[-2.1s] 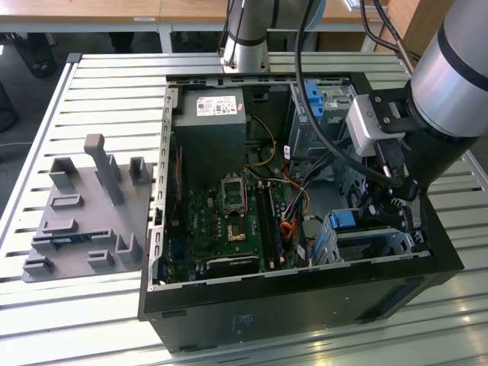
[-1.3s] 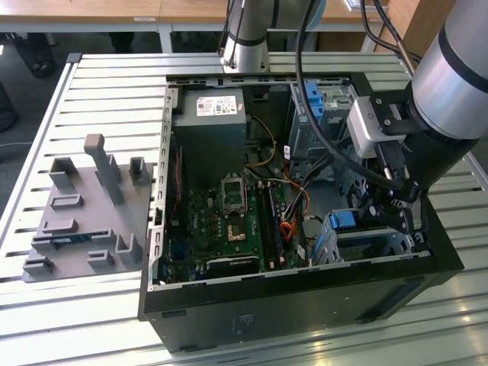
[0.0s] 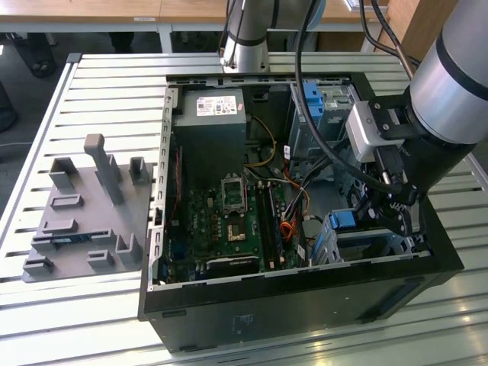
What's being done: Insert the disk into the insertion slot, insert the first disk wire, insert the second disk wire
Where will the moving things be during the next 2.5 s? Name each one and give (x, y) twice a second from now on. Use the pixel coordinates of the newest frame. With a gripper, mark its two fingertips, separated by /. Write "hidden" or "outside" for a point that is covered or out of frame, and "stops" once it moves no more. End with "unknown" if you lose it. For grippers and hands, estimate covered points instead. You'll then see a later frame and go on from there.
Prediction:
gripper: (371, 205)/(372, 208) (369, 203)/(373, 211) (370, 200)/(374, 209) (372, 196)/(377, 205) (375, 198)/(375, 199) (376, 197)/(376, 198)

